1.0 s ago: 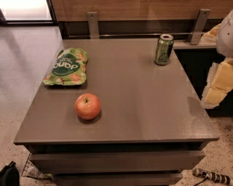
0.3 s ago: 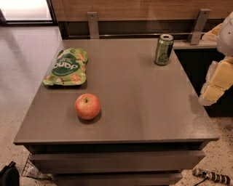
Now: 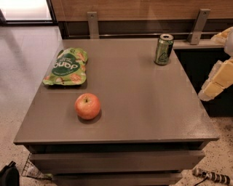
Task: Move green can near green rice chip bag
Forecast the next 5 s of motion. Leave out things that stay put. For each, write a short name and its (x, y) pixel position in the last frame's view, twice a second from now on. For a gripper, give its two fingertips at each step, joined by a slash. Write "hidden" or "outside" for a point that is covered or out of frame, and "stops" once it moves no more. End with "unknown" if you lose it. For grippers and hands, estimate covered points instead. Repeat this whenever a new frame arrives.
robot gripper: (201, 97)/(212, 39) (196, 76)/(217, 30) (190, 55)/(222, 21) (183, 49)/(214, 22) (181, 49)/(212, 23) (173, 51)/(201, 30) (165, 54)/(189, 37) (159, 55)/(180, 41) (156, 52)/(170, 43) (156, 50)/(163, 43) (155, 50)/(161, 43)

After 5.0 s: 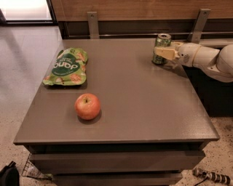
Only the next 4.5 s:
green can: (162, 49) (160, 47) (157, 40) (142, 40) (128, 40) (113, 44) (98, 48) (96, 55) (94, 62) (92, 62)
robot gripper: (155, 50)/(161, 43) (154, 48)/(160, 41) (150, 42)/(156, 34) (135, 42)/(141, 34) (120, 42)/(127, 34) (105, 47)/(112, 38) (91, 51)/(97, 41) (88, 58)/(95, 48) (86, 65)/(92, 55) (85, 65)/(91, 55)

